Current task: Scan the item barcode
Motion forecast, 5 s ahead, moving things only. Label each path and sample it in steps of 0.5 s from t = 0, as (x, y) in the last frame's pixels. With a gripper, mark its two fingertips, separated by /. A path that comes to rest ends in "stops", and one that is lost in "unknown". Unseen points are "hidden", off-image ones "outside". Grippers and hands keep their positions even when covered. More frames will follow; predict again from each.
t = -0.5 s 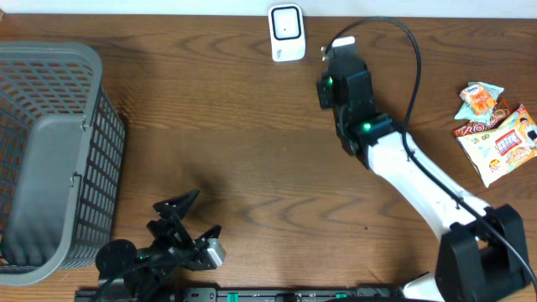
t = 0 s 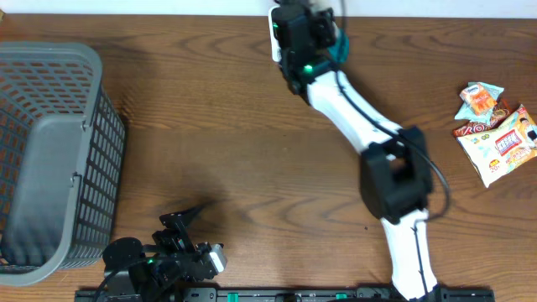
blue Listerine mouthwash bottle: (331, 39) (324, 34) (318, 29) (417, 71) hidden (447, 91) stops
robot's right gripper: (314, 12)/(325, 9) (285, 5)/(293, 1) (306, 11)/(312, 6) (419, 53)/(428, 48) (435, 58)/(473, 52) outside outside outside outside (467, 169)/(535, 182) (427, 159)/(483, 163)

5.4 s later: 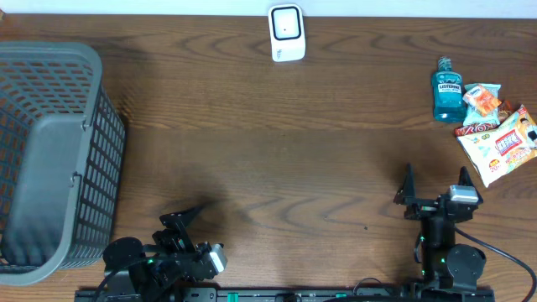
robot's left gripper: (201, 207)/(219, 245) (201, 207)/(219, 245) (201, 207)/(219, 245) (211, 201)/(230, 239) (159, 172)/(201, 178) (153, 170)/(197, 176) (149, 170)/(193, 174) (146, 173)/(188, 172) stops

